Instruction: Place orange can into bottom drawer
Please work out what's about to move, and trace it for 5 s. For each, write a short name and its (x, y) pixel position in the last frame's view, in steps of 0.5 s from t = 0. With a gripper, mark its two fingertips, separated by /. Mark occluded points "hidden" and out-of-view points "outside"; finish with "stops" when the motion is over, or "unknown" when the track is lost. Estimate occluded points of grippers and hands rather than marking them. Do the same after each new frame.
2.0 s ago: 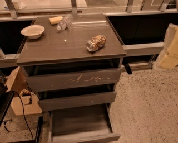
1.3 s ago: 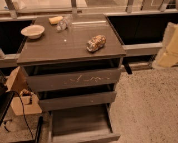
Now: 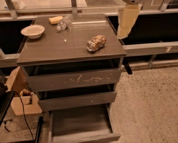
robot gripper: (120, 38)/(119, 32) (120, 40)/(109, 21) (120, 41)/(100, 9) (120, 41)/(93, 2) (119, 39)/(92, 3) (116, 36)/(88, 4) (114, 35)/(87, 6) (112, 37)/(86, 8) (110, 38)/(86, 9) (110, 41)/(86, 14) (111, 44)/(86, 19)

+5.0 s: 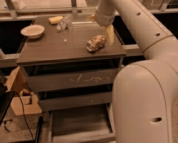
orange can: (96, 43) (96, 43) (96, 43) (96, 43) (96, 43) (96, 43) (95, 43) (93, 42) (93, 42) (93, 41) (93, 39)
robot gripper: (111, 44)/(86, 19) (110, 46)/(85, 22) (110, 47)/(85, 25) (109, 49)/(84, 28) (108, 50)/(83, 30) (106, 50)/(84, 33) (102, 49)/(88, 38) (99, 47)/(89, 39) (99, 47)/(89, 39) (99, 46)/(89, 38) (100, 44)/(89, 35)

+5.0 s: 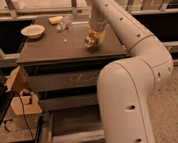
orange can: (93, 39) (97, 38) (100, 40) (101, 44) (103, 46) (103, 52) (103, 58) (103, 62) (104, 65) (103, 71) (101, 78)
robot gripper: (100, 44)/(89, 35) (104, 43)/(93, 33) (107, 46)/(97, 35) (108, 50)/(97, 38) (110, 53)/(99, 40) (110, 59)/(100, 45) (109, 66)/(102, 52) (107, 71)/(104, 56) (107, 74)/(105, 59) (106, 79)/(104, 65) (105, 87)/(103, 73)

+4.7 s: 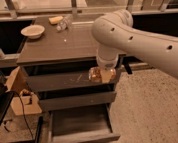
orange can: (102, 74) (101, 81) (100, 86) (100, 92) (98, 97) (97, 102) (96, 105) (96, 109) (95, 114) (95, 120) (93, 124)
robot gripper: (105, 83)/(104, 69) (104, 89)/(103, 75) (103, 94)/(102, 81) (103, 100)/(101, 87) (101, 104)/(100, 92) (100, 109)/(98, 97) (99, 112)/(97, 100) (99, 116)/(97, 104) (98, 121)/(96, 110) (98, 126)/(95, 115) (97, 130)/(93, 120)

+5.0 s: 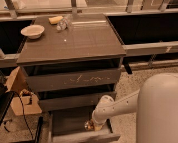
orange can: (93, 124) (93, 124) (93, 123) (92, 122) (90, 121) (90, 121) (91, 120) (92, 120) (92, 121) (91, 126) (91, 128)
robot gripper: (97, 130)/(93, 120) (97, 130)/(93, 119) (97, 130)/(93, 119) (96, 128)/(91, 118) (94, 127)/(89, 117) (93, 126)/(88, 116) (94, 126)/(90, 117) (95, 126)/(91, 117) (95, 127)/(90, 118) (95, 131)/(90, 122) (94, 132)/(90, 124)

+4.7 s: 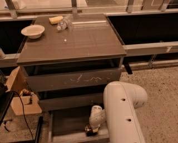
orange can: (91, 127) (90, 128) (90, 128) (89, 128) (89, 128) (88, 128) (88, 128) (89, 129) (89, 129) (89, 130) (90, 132)
grey wooden drawer: (82, 124) (82, 124) (82, 124) (82, 124) (82, 124) (82, 124) (82, 124) (83, 125) (83, 126) (83, 127) (83, 128)
robot gripper: (95, 132)/(90, 123) (94, 132)/(89, 124) (92, 132)/(88, 124) (92, 132)/(88, 124) (91, 132)/(88, 124) (91, 132)/(87, 124) (92, 134)/(87, 121) (93, 136)/(87, 116) (94, 138)/(88, 113) (94, 139)/(89, 113) (96, 141)/(90, 115)

